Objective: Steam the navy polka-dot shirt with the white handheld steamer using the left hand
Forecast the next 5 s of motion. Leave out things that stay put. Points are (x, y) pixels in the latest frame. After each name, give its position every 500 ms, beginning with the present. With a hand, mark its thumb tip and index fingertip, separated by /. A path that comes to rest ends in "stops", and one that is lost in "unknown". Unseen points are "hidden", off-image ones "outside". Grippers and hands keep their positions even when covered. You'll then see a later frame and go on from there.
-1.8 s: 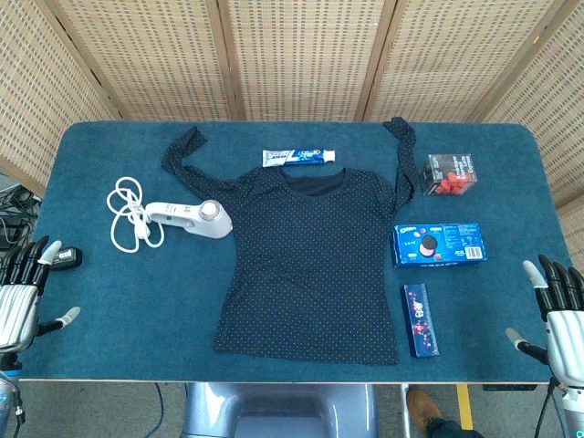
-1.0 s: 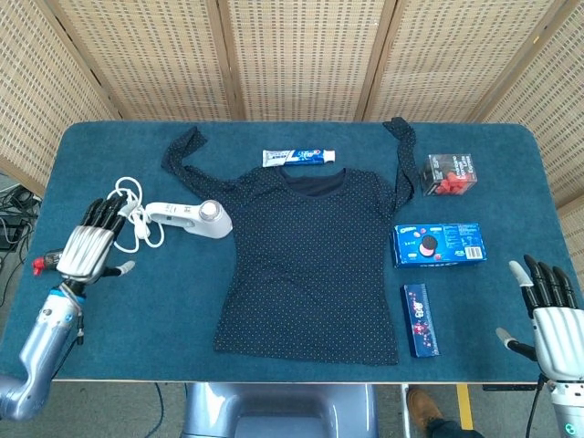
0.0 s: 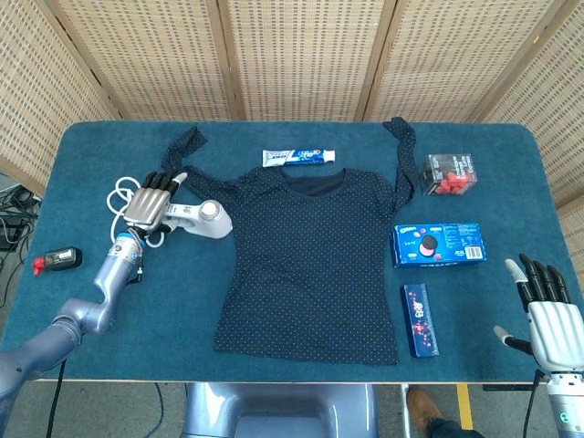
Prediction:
white handheld steamer: (182, 217) (182, 216) (183, 215) (181, 213) (186, 203) (217, 199) (243, 209) (255, 221) (260, 230) (271, 250) (281, 272)
left robot hand: (173, 228)/(186, 174) (184, 220)/(195, 167) (188, 219)/(195, 187) (187, 217)/(191, 193) (191, 208)/(194, 184) (222, 203)/(224, 180) (249, 214)/(251, 191) (260, 228)/(263, 205) (265, 239)/(271, 216) (273, 258)/(282, 237) (280, 280)/(293, 260)

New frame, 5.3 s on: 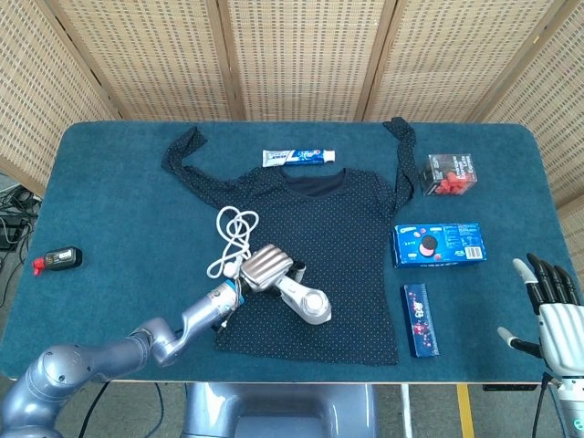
white handheld steamer: (285, 285) (286, 305) (274, 291) (262, 276) (272, 295) (271, 304) (255, 292) (251, 297) (245, 302) (223, 271) (191, 225)
left robot hand: (283, 293)/(298, 275) (282, 313)/(302, 298) (270, 299)/(288, 283) (258, 283)/(275, 265) (268, 303)/(287, 288) (266, 313)/(287, 298) (250, 300)/(269, 284) (246, 306)/(264, 290) (239, 310)/(259, 293) (217, 279)/(233, 259) (184, 232)/(193, 206)
right robot hand: (499, 329)/(515, 261) (499, 329)/(514, 261) (497, 330)/(512, 261) (495, 330)/(509, 262) (496, 331)/(510, 262) (496, 331)/(509, 262) (494, 332)/(507, 264) (493, 333)/(505, 265) (492, 334)/(504, 265) (490, 336)/(502, 267) (488, 338)/(498, 268)

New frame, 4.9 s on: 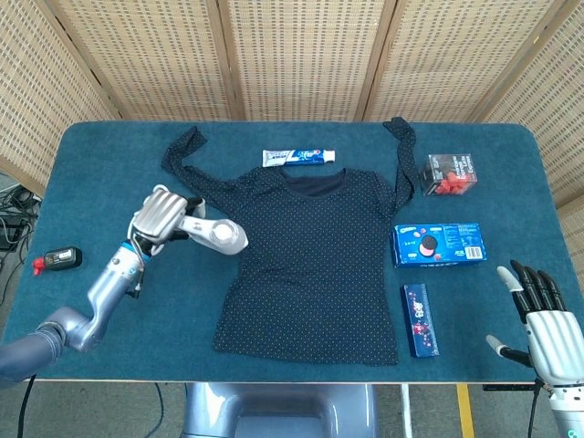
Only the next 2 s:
white handheld steamer: (199, 228) (143, 202) (145, 212) stops
left robot hand: (191, 235)/(202, 210) (140, 209)/(138, 183) (149, 219)/(145, 184) (155, 225)/(150, 167) (151, 238)/(142, 175)
right robot hand: (488, 338)/(499, 268) (485, 338)/(494, 268) (483, 338)/(492, 269) (482, 340)/(490, 271) (481, 343)/(488, 273)

